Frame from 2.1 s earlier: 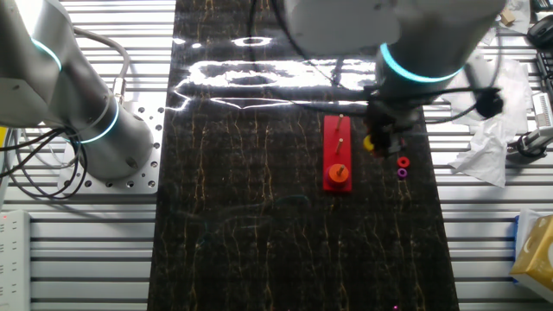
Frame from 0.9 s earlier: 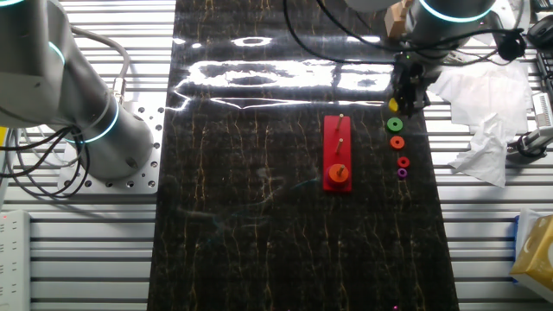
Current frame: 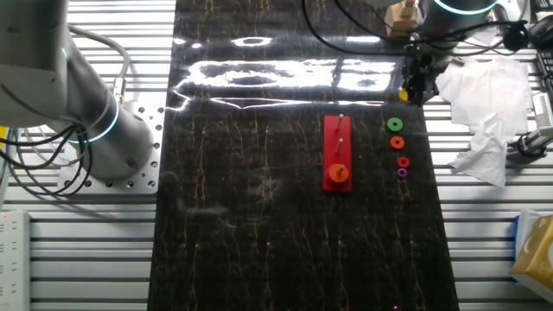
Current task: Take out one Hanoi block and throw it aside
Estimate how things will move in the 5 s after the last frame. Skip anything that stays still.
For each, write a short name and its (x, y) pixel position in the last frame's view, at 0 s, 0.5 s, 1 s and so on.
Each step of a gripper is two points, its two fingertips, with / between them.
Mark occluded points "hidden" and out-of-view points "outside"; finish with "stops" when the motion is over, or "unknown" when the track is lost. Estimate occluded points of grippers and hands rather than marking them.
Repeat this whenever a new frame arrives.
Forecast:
yellow ring disc: (408, 95) (406, 94) (406, 96) (405, 99) (402, 101) (399, 103) (397, 105) stops
gripper: (406, 90)/(409, 103) (405, 89)/(408, 102) (404, 93)/(407, 105) (404, 96)/(407, 108) (400, 97)/(403, 109) (397, 100)/(400, 112) (396, 100)/(398, 112) stops

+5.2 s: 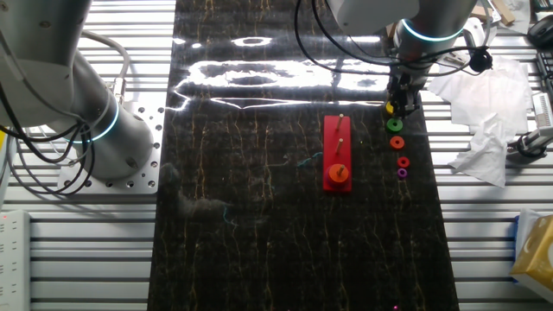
gripper: (393, 103)/(396, 115) (393, 103)/(396, 115) (393, 103)/(396, 115) (393, 103)/(396, 115) (393, 103)/(396, 115) (393, 103)/(396, 115) (392, 99)/(396, 117) (392, 92)/(399, 121) (393, 95)/(398, 116) (394, 97)/(398, 113) (396, 102)/(396, 103)

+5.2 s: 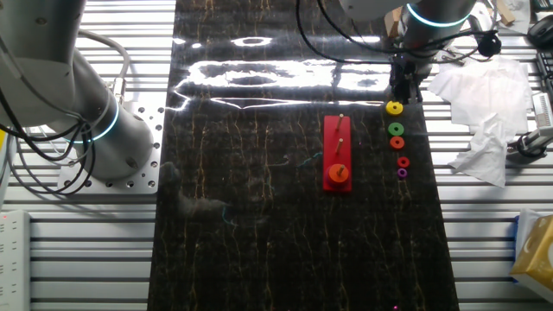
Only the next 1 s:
gripper: (396, 100)/(396, 100) (392, 88)/(392, 88) (388, 89)/(388, 89)

